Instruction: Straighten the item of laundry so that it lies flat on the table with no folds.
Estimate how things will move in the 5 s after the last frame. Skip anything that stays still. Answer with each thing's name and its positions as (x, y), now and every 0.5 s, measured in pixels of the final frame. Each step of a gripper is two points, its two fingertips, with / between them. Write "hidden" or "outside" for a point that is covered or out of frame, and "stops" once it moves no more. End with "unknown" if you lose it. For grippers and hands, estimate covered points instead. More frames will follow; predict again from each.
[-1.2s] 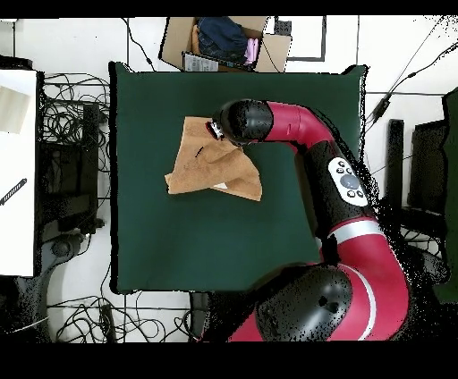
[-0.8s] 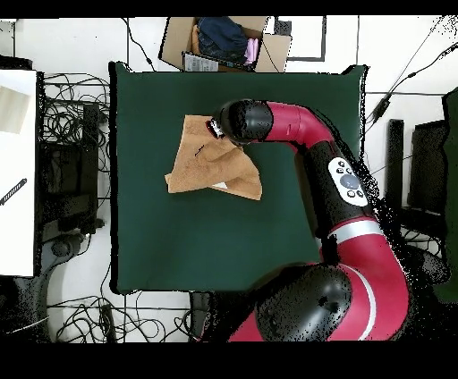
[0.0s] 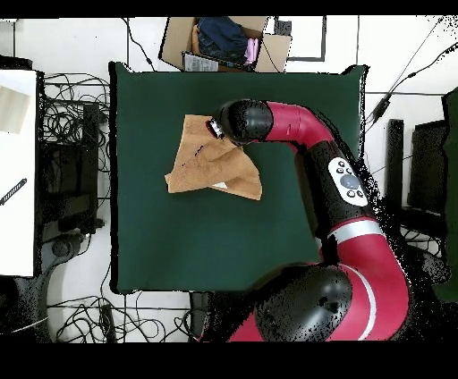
gripper: (219, 119)/(219, 119) (214, 123)/(225, 114) (214, 122)/(225, 114) (214, 118)/(225, 110) (212, 119)/(223, 111) (214, 126)/(225, 118) (223, 129)/(234, 122) (226, 130)/(237, 124) (229, 131)/(241, 125) (228, 134)/(239, 128) (227, 136)/(238, 130)

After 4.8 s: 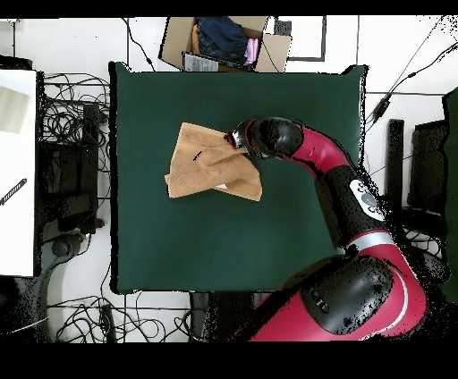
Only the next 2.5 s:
gripper: (227, 135)/(238, 130) (227, 136)/(238, 130) (228, 133)/(240, 128) (233, 125)/(245, 119) (233, 120)/(245, 113) (233, 120)/(246, 113)

